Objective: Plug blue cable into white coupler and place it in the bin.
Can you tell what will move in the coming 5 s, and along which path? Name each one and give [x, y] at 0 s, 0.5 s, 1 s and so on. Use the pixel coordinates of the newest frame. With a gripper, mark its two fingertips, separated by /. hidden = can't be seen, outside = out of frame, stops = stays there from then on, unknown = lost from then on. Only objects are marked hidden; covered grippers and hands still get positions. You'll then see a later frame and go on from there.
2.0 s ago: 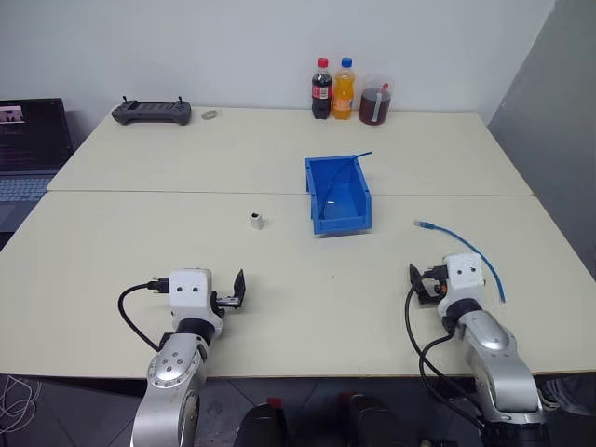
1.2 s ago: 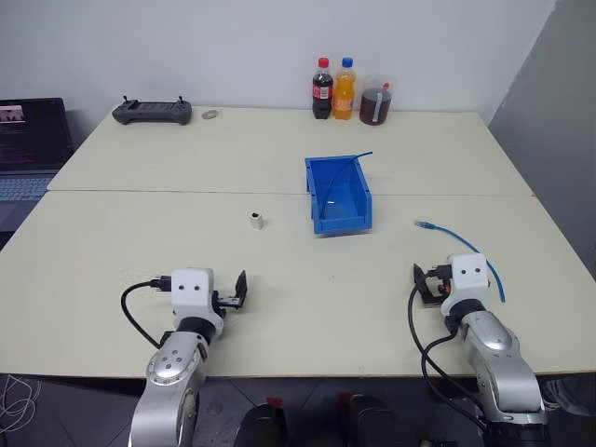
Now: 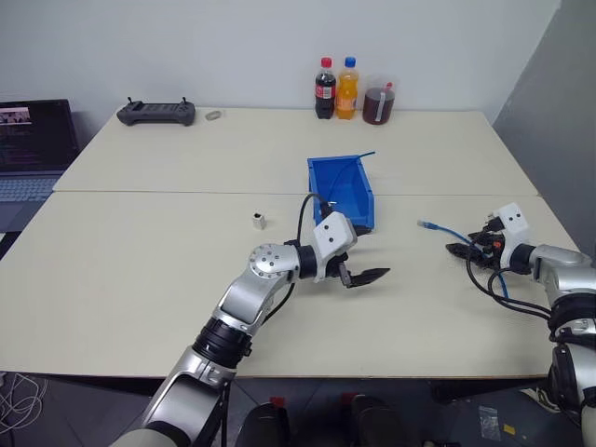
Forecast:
blue ethernet cable: [472, 246] [470, 247] [438, 259] [341, 280] [339, 281] [338, 281] [338, 281] [338, 285] [357, 236] [410, 189] [422, 188]
left gripper: [372, 229]/[390, 269] [370, 229]/[388, 268] [338, 244]/[361, 278] [248, 292]/[285, 310] [234, 278]/[271, 298] [237, 263]/[264, 289] [265, 269]/[274, 292] [276, 279]/[277, 290] [307, 264]/[310, 269] [341, 244]/[345, 248] [347, 249]/[350, 254]
right gripper: [445, 246]/[468, 235] [453, 244]/[456, 241] [424, 254]/[426, 250] [326, 278]/[329, 271] [328, 283]/[335, 262] [346, 288]/[355, 257] [362, 291]/[376, 260] [365, 285]/[382, 254] [353, 266]/[370, 242] [345, 248]/[353, 239] [340, 253]/[348, 246]

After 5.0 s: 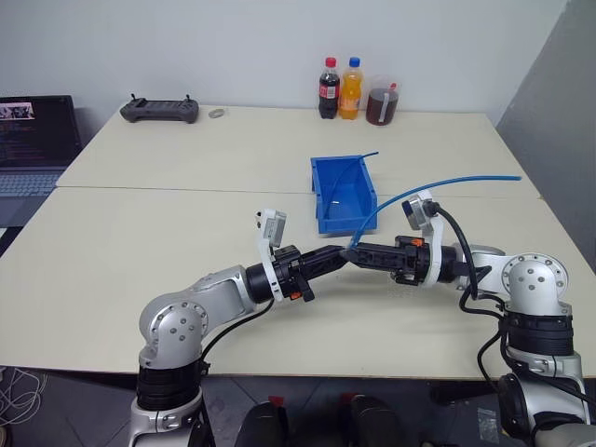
blue ethernet cable: [422, 188] [425, 189] [429, 186] [435, 180] [437, 178] [436, 176] [440, 174] [444, 174] [417, 185] [384, 199] [364, 226]
white coupler: [262, 220] [262, 220] [262, 220] [260, 220] [261, 219] [264, 218] [261, 218] [262, 221] [276, 256] [296, 299] [307, 289]
left gripper: [347, 249]/[350, 254] [352, 250]/[355, 254] [354, 250]/[357, 254] [328, 246]/[342, 255] [262, 251]/[291, 269] [233, 226]/[264, 238] [253, 212]/[277, 223] [266, 218]/[277, 224] [285, 255]/[292, 264] [310, 301]/[311, 314] [320, 290]/[322, 303]
right gripper: [340, 253]/[348, 246] [347, 246]/[351, 241] [349, 245]/[353, 241] [353, 240]/[356, 236] [356, 232]/[359, 228] [356, 230]/[359, 227] [359, 228]/[361, 225] [362, 227]/[365, 224] [342, 242]/[345, 237] [318, 260]/[320, 252] [308, 277]/[310, 270]

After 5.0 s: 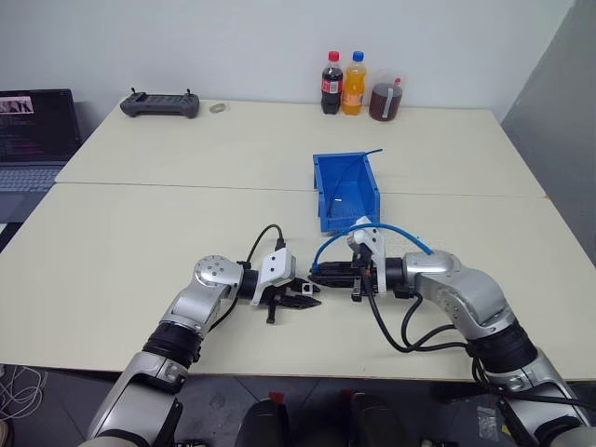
blue ethernet cable: [364, 226] [357, 236] [353, 243] [352, 246] [354, 258] [351, 257] [352, 258] [354, 261] [358, 264] [359, 271] [358, 264]
right gripper: [308, 277]/[310, 270] [305, 283]/[307, 276] [302, 287]/[304, 280] [301, 286]/[303, 278] [302, 290]/[304, 282] [301, 291]/[303, 283] [301, 291]/[303, 284] [303, 292]/[304, 285] [305, 295]/[307, 287] [314, 313]/[317, 291] [321, 299]/[328, 277]

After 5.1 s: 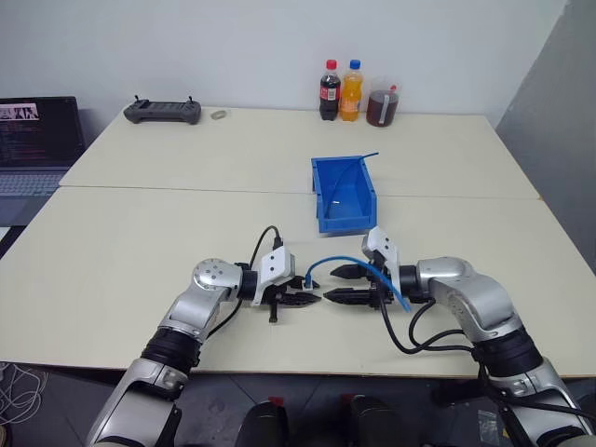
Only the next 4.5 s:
blue ethernet cable: [358, 262] [356, 257] [356, 262] [355, 255] [357, 256] [359, 258] [356, 260] [356, 270] [364, 217] [378, 142]
white coupler: [308, 285] [307, 286] [307, 289] [307, 291] [307, 291] [307, 291] [308, 293] [308, 296] [315, 259] [327, 207]
left gripper: [320, 286]/[322, 299] [320, 287]/[321, 300] [321, 290]/[322, 303] [321, 291]/[323, 304] [321, 291]/[323, 304] [321, 291]/[323, 304] [321, 293]/[323, 306] [320, 291]/[323, 310] [311, 263]/[323, 292] [299, 231]/[323, 264]
right gripper: [322, 295]/[330, 273] [305, 293]/[313, 270] [300, 294]/[306, 273] [301, 287]/[304, 280] [302, 286]/[304, 279] [303, 284]/[304, 277] [303, 287]/[304, 280] [303, 290]/[304, 283] [314, 248]/[316, 242] [331, 186]/[333, 182]

